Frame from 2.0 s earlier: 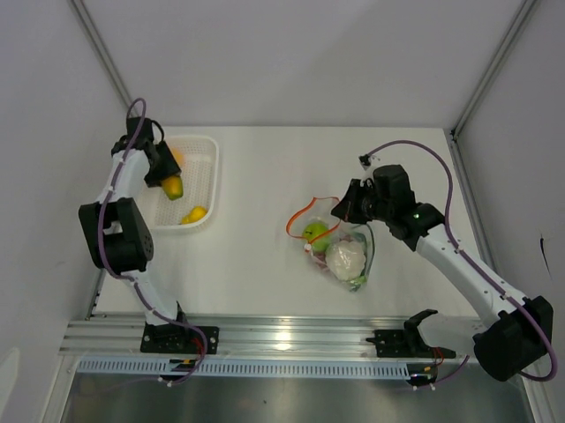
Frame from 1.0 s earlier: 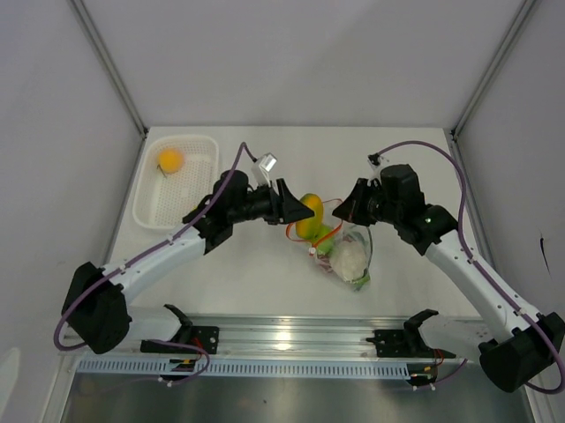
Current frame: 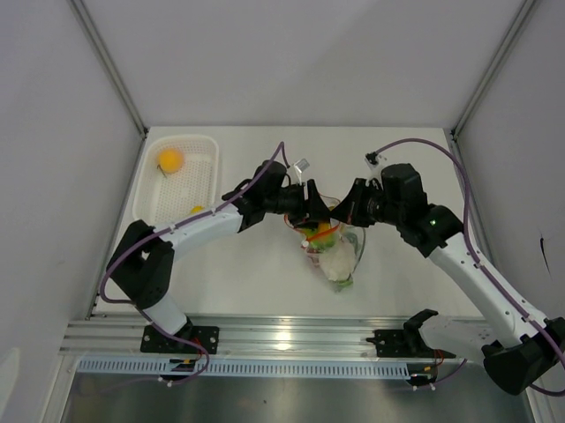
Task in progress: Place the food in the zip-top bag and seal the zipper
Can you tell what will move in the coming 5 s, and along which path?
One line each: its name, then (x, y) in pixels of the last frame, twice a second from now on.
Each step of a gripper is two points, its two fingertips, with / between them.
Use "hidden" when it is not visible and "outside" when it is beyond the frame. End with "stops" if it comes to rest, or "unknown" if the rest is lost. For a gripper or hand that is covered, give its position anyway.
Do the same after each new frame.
yellow-green mango: (321, 232) (332, 237) (342, 231) (350, 231) stops
orange with leaf: (170, 160) (170, 160) (170, 160) (170, 160) hidden (170, 160) (170, 160) (170, 160) (170, 160) (179, 159) (193, 158)
green apple: (320, 239) (315, 239) (309, 235) (315, 236) stops
robot's left gripper: (325, 226)/(336, 221) (324, 233)/(343, 227) (294, 212)/(316, 213) (215, 174)/(239, 162) (180, 167)/(195, 145) (167, 172)/(171, 146) (160, 173)/(163, 147) (166, 174)/(168, 148) (166, 171)/(168, 149) (168, 171)/(170, 151) (176, 174)/(179, 153)

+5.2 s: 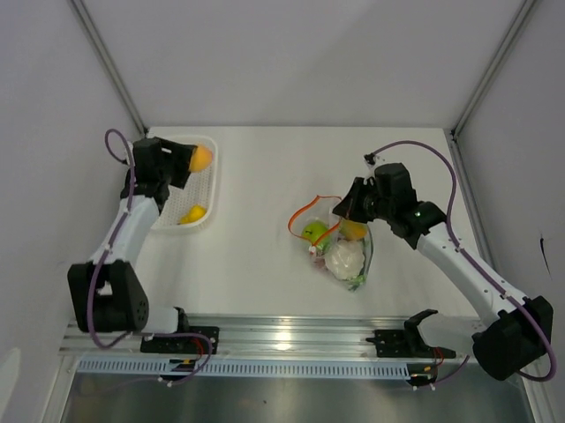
yellow-green mango: (353, 229) (354, 230) (355, 230) (354, 231) (351, 232) (351, 231) (353, 226) (352, 227) (346, 228) (336, 228) (345, 234)
orange with leaf: (199, 158) (265, 197) (303, 222) (317, 228) (325, 231) (329, 226) (331, 221) (328, 222) (328, 220) (330, 215) (336, 212)
clear zip-top bag with orange zipper: (334, 241) (334, 243) (334, 244) (332, 243) (329, 242) (331, 240) (329, 234) (329, 236) (327, 235) (324, 231) (333, 234)
green apple: (315, 234) (316, 236) (317, 239) (315, 240) (312, 239) (315, 237) (313, 229) (311, 231) (311, 232) (311, 231) (327, 234)
white cauliflower with green leaves: (345, 261) (346, 262) (347, 263) (344, 264) (338, 264) (340, 262) (342, 259) (340, 261) (332, 262) (320, 262) (345, 262)
red grapes: (320, 259) (322, 261) (324, 263) (321, 263) (316, 262) (320, 262) (320, 257) (318, 259) (312, 257) (302, 252) (325, 255)
robot's left gripper: (190, 170)/(195, 149) (264, 203)/(276, 194) (295, 227)/(310, 223) (318, 221)/(334, 218) (316, 226)/(337, 225) (301, 229)/(321, 232) (248, 204)/(274, 206) (273, 233)/(293, 231) (286, 235)/(297, 233) (308, 221)/(308, 221) (309, 228)/(309, 228)
robot's right gripper: (334, 210)/(334, 210) (331, 213)/(331, 213) (333, 213)/(333, 213) (333, 216)/(333, 216) (336, 213)/(336, 213) (339, 213)/(339, 213) (344, 207)/(344, 207) (340, 208)/(340, 208) (339, 212)/(339, 212) (343, 212)/(343, 212) (350, 207)/(350, 207)

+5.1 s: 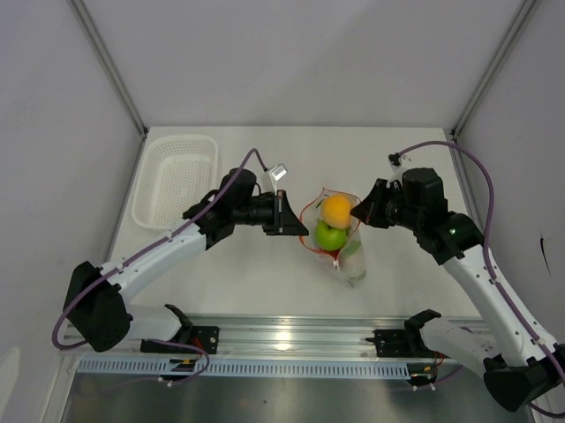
yellow-green mango: (347, 234) (336, 232) (332, 236) (329, 240) (332, 241) (334, 239) stops
orange with leaf: (337, 211) (341, 221) (339, 227) stops
yellow pear: hidden hidden hidden hidden (195, 214) (195, 214) (195, 214) (195, 214) (195, 214) (209, 217) (244, 223)
clear zip-top bag with orange zipper: (335, 234) (330, 229) (326, 231) (321, 235) (320, 238) (322, 237) stops
green apple: (330, 234) (315, 231) (311, 234) (305, 239) (306, 237) (308, 235) stops
white cauliflower with green leaves: (350, 262) (336, 252) (326, 255) (328, 260) (335, 263) (338, 263) (339, 263) stops
red grapes: (328, 256) (317, 253) (310, 256) (308, 262) (313, 263) (316, 262) stops
robot's left gripper: (307, 232)/(307, 232) (302, 224)/(302, 224) (296, 216)/(296, 216) (314, 233)/(314, 233) (257, 203)/(276, 201) (194, 210)/(218, 195) (176, 209)/(196, 190) (182, 215)/(201, 198) (188, 222)/(206, 207) (191, 220)/(203, 210) (178, 192)/(190, 180)
robot's right gripper: (352, 211)/(352, 211) (358, 207)/(358, 207) (352, 205)/(352, 205) (333, 220)/(333, 220) (337, 212)/(337, 212) stops

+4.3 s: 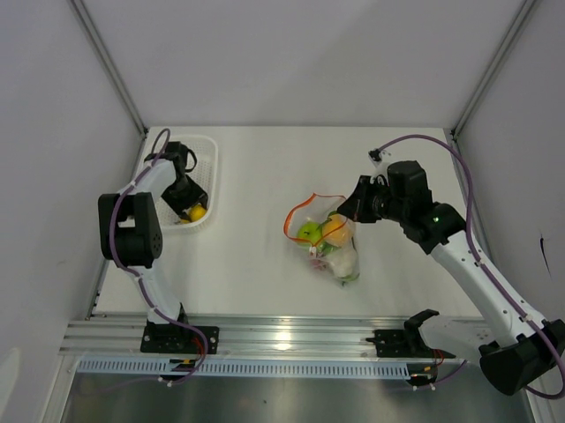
yellow-green mango: (335, 237) (336, 238) (336, 239) (336, 240) (338, 241) (342, 241) (347, 242) (343, 243) (340, 241) (337, 238) (333, 235)
orange with leaf: (336, 230) (337, 231) (337, 231) (337, 232) (339, 234) (341, 238) (342, 241) (341, 241) (340, 236) (340, 232) (335, 227)
yellow pear: (195, 214) (231, 221) (266, 227) (302, 233) (316, 229) (319, 231) (313, 237) (309, 241) (314, 241) (319, 241) (324, 243)
green apple: (310, 234) (310, 235) (310, 236) (311, 237) (311, 241) (313, 244) (316, 247) (315, 248) (314, 243) (312, 238) (308, 236)
white cauliflower with green leaves: (343, 263) (343, 263) (344, 264) (344, 264) (345, 265) (346, 268) (346, 271) (348, 271) (342, 268) (336, 265) (326, 261)
red grapes: (319, 262) (319, 262) (320, 262) (320, 263) (321, 264) (323, 265) (323, 265) (324, 267) (319, 265) (314, 263) (306, 260)
robot's left gripper: (191, 221)/(204, 210) (183, 205)/(195, 193) (241, 204)/(254, 198) (300, 235)/(307, 233) (314, 231)/(322, 226) (319, 229)/(327, 222) (306, 230)/(324, 223) (278, 228)/(300, 229) (281, 237)/(292, 237) (299, 240)/(299, 240) (308, 221)/(308, 221)

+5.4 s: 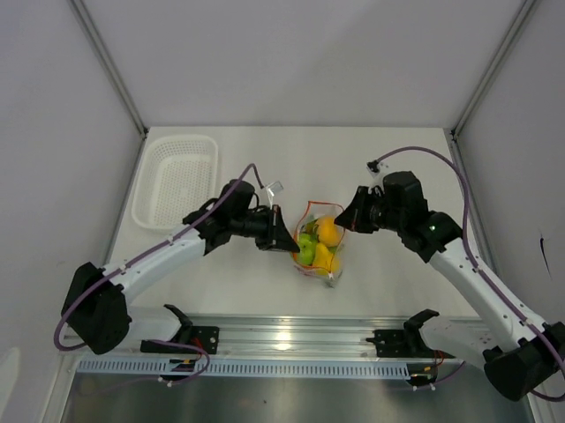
yellow-green mango: (327, 245) (309, 238) (309, 244) (290, 258) (286, 258) (285, 258) (285, 257) (304, 262) (304, 251) (301, 270) (301, 296)
orange with leaf: (329, 231) (305, 218) (304, 230) (287, 244) (281, 245) (281, 245) (283, 243) (305, 246) (305, 232) (297, 253) (292, 282)
yellow pear: (324, 260) (308, 253) (304, 260) (282, 275) (276, 277) (276, 276) (279, 275) (312, 274) (315, 262) (316, 274) (322, 293)
clear zip-top bag with orange zipper: (319, 244) (301, 235) (300, 245) (279, 260) (276, 261) (275, 260) (277, 259) (303, 263) (306, 249) (301, 266) (298, 293)
green apple: (305, 251) (284, 242) (286, 248) (263, 262) (260, 262) (260, 261) (262, 260) (289, 272) (291, 262) (295, 283) (302, 313)
white cauliflower with green leaves: (326, 267) (300, 265) (307, 265) (288, 282) (288, 280) (287, 280) (288, 281) (321, 292) (325, 279) (325, 287) (329, 305)
red grapes: (306, 268) (285, 268) (289, 270) (267, 286) (264, 286) (265, 286) (266, 284) (300, 295) (305, 283) (314, 295) (327, 316)
robot's left gripper: (299, 249)/(299, 249) (288, 234)/(288, 234) (287, 249)/(287, 249) (292, 228)/(292, 228) (292, 226)/(292, 226) (292, 226)/(292, 226) (292, 226)/(292, 226) (273, 220)/(283, 219) (264, 204)/(282, 217) (240, 191)/(261, 206) (245, 222)/(264, 230)
robot's right gripper: (336, 220)/(336, 220) (321, 204)/(321, 204) (312, 221)/(312, 221) (300, 233)/(303, 232) (307, 233)/(326, 226) (285, 294)/(300, 280) (288, 277)/(295, 273) (310, 260)/(311, 260) (338, 240)/(339, 240) (312, 250)/(313, 250) (316, 275)/(316, 274)

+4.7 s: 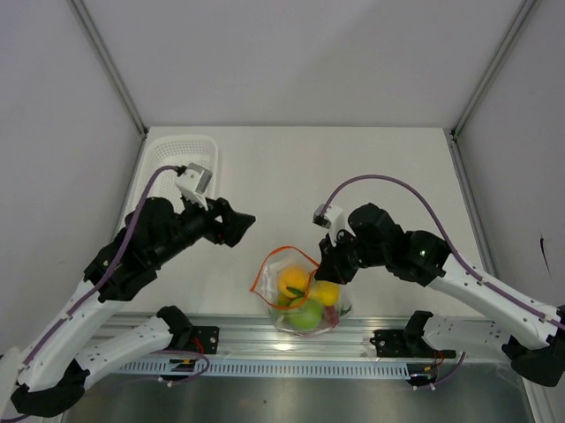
yellow-green mango: (302, 297) (300, 296) (300, 295) (300, 292) (303, 282) (305, 276) (305, 278) (304, 280) stops
orange with leaf: (293, 282) (290, 282) (289, 282) (290, 280) (291, 273) (292, 269) (292, 271) (291, 274) (292, 275) (295, 272) (298, 273)
green apple: (304, 313) (300, 314) (298, 314) (299, 312) (301, 305) stops
red grapes: (328, 315) (325, 317) (323, 318) (324, 315) (325, 308) (325, 304) (324, 305) stops
robot's left gripper: (231, 205)/(255, 216) (253, 245)/(269, 252) (251, 276)/(264, 280) (258, 279)/(258, 279) (257, 263)/(257, 263) (249, 267)/(258, 272) (268, 222)/(281, 250) (321, 246)/(320, 278) (327, 249)/(327, 283) (328, 251)/(331, 282) (313, 264)/(316, 287)
robot's right gripper: (316, 274)/(317, 274) (317, 274)/(317, 274) (318, 275)/(318, 274) (323, 266)/(324, 266) (341, 247)/(342, 246) (334, 259)/(335, 259) (328, 265)/(328, 264) (327, 269)/(327, 269) (330, 269)/(330, 269) stops

